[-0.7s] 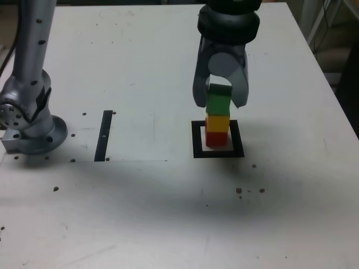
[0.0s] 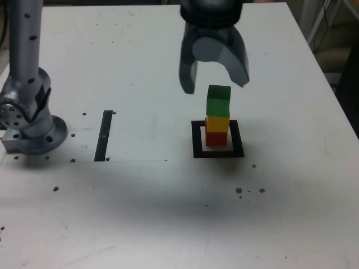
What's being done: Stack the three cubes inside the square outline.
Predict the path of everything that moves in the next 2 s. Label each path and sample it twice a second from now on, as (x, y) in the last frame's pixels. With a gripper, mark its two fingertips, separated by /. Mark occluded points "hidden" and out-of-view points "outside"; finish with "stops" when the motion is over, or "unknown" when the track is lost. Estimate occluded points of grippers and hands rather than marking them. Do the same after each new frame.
gripper: (251, 91)/(196, 85) (198, 90)/(144, 81) (154, 106)/(103, 94) (134, 128)/(85, 116) (130, 135)/(81, 124)

